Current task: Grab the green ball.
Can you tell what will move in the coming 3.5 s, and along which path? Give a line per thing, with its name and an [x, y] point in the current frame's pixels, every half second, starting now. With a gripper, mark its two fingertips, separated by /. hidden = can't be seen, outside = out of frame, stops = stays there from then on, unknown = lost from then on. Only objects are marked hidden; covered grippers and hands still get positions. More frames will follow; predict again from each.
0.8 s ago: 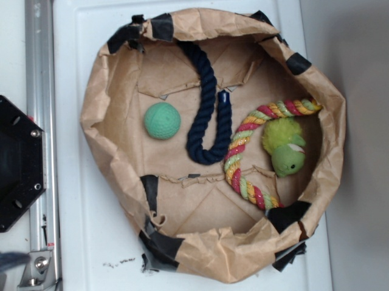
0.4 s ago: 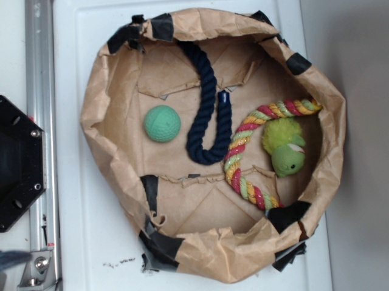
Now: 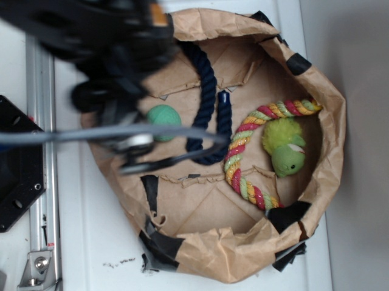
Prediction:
green rubber ball: [163, 123] hidden hidden hidden [169, 130] [167, 127] hidden hidden
black robot gripper: [126, 145]/[129, 52] [144, 170]/[143, 69] [156, 180]/[154, 81] [157, 166]/[160, 86] [159, 153]/[165, 91] [160, 145]/[165, 106] [161, 137]/[165, 97] [175, 133]/[179, 86]

